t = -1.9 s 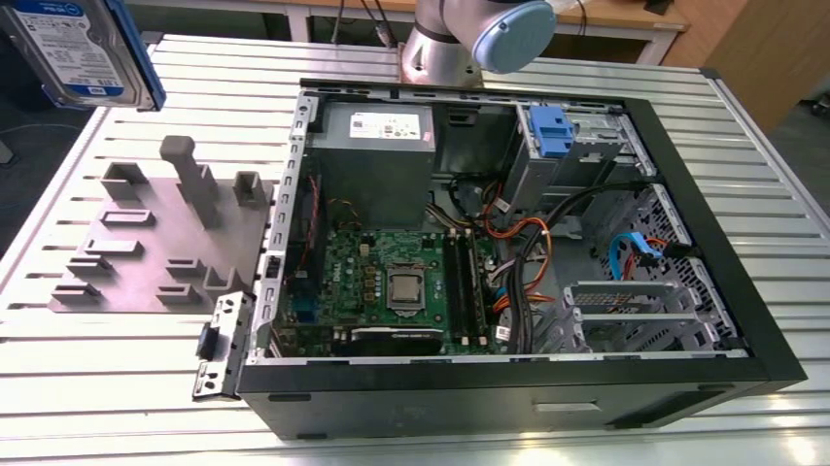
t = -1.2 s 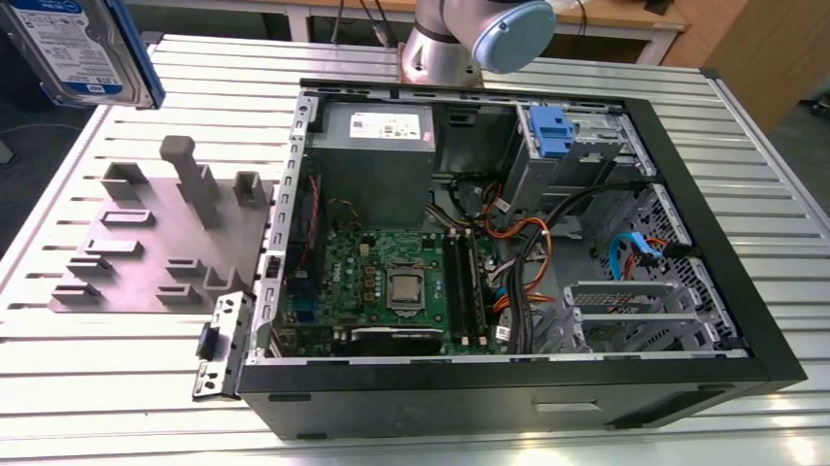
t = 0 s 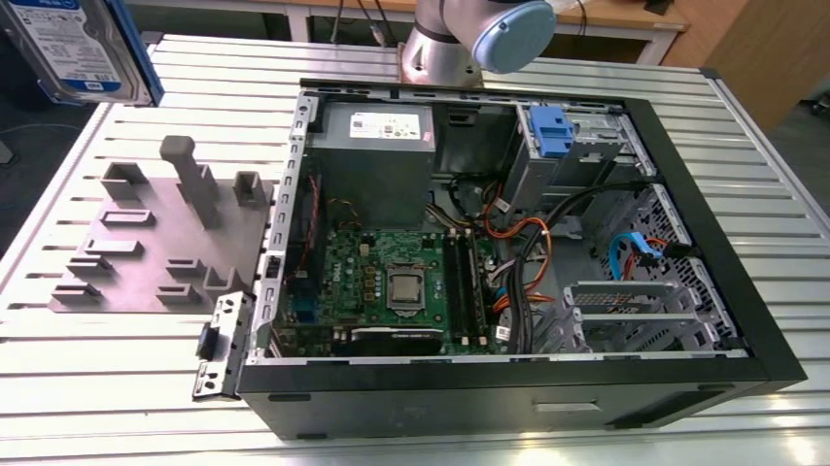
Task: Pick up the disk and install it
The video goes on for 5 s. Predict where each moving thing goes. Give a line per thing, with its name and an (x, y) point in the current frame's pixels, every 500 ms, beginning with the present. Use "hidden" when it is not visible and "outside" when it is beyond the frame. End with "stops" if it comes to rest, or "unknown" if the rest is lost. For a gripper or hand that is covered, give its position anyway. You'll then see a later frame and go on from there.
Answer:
hard disk in blue caddy: (77, 38) (77, 36) (75, 35) (74, 34) (73, 31) (71, 29) (70, 27) (69, 24) (67, 21) (64, 18) (62, 16)

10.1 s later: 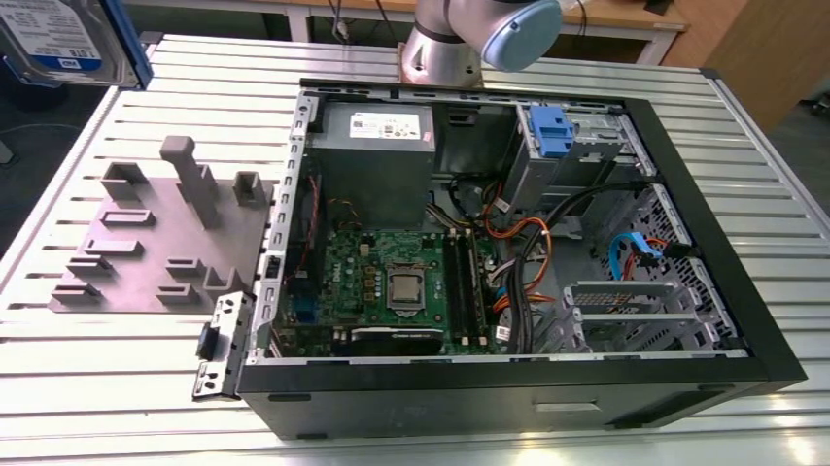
hard disk in blue caddy: (62, 26) (64, 26) (67, 26) (71, 26) (74, 26) (76, 26) (78, 26) (80, 26) (81, 26) stops

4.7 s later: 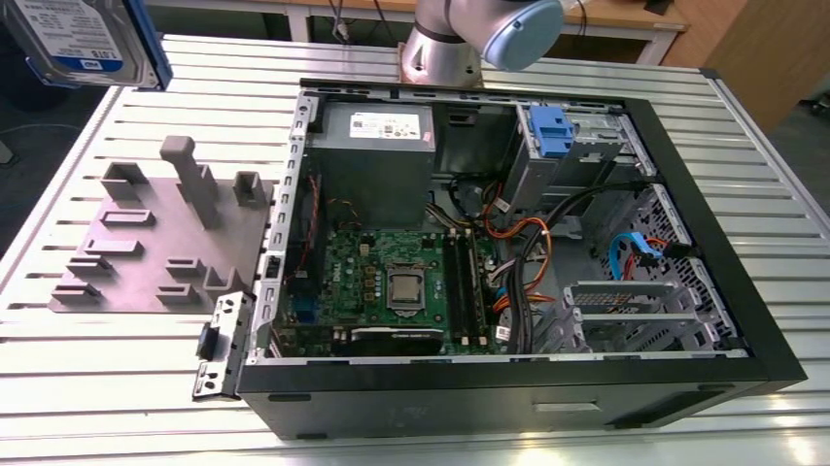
hard disk in blue caddy: (84, 26) (89, 26) (92, 26) (94, 26) (95, 27) (98, 27) (101, 28) (105, 28) (109, 28) stops

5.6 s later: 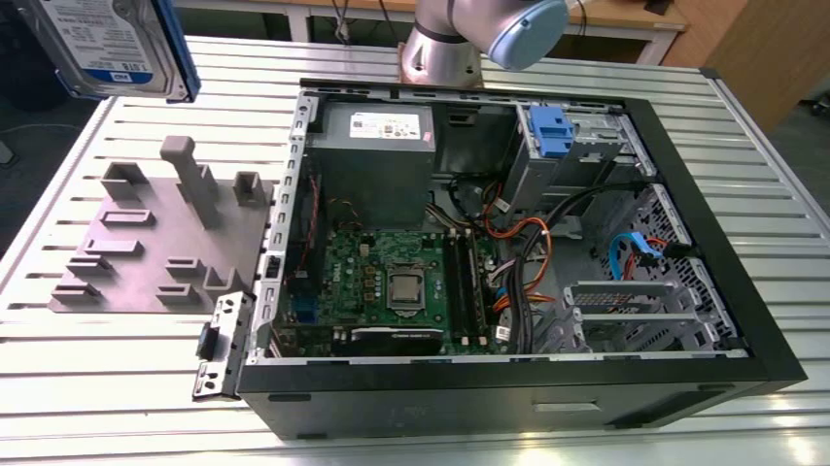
hard disk in blue caddy: (113, 35) (117, 35) (121, 35) (125, 35) (130, 35) (139, 36) (145, 36) (148, 36) stops

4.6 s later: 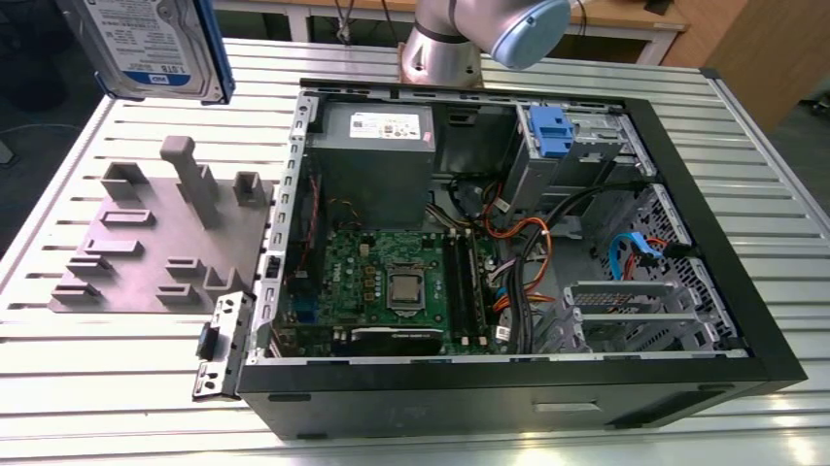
hard disk in blue caddy: (152, 36) (154, 36) (156, 36) (160, 36) (163, 36) (167, 36) (171, 36) (174, 36) (177, 36) stops

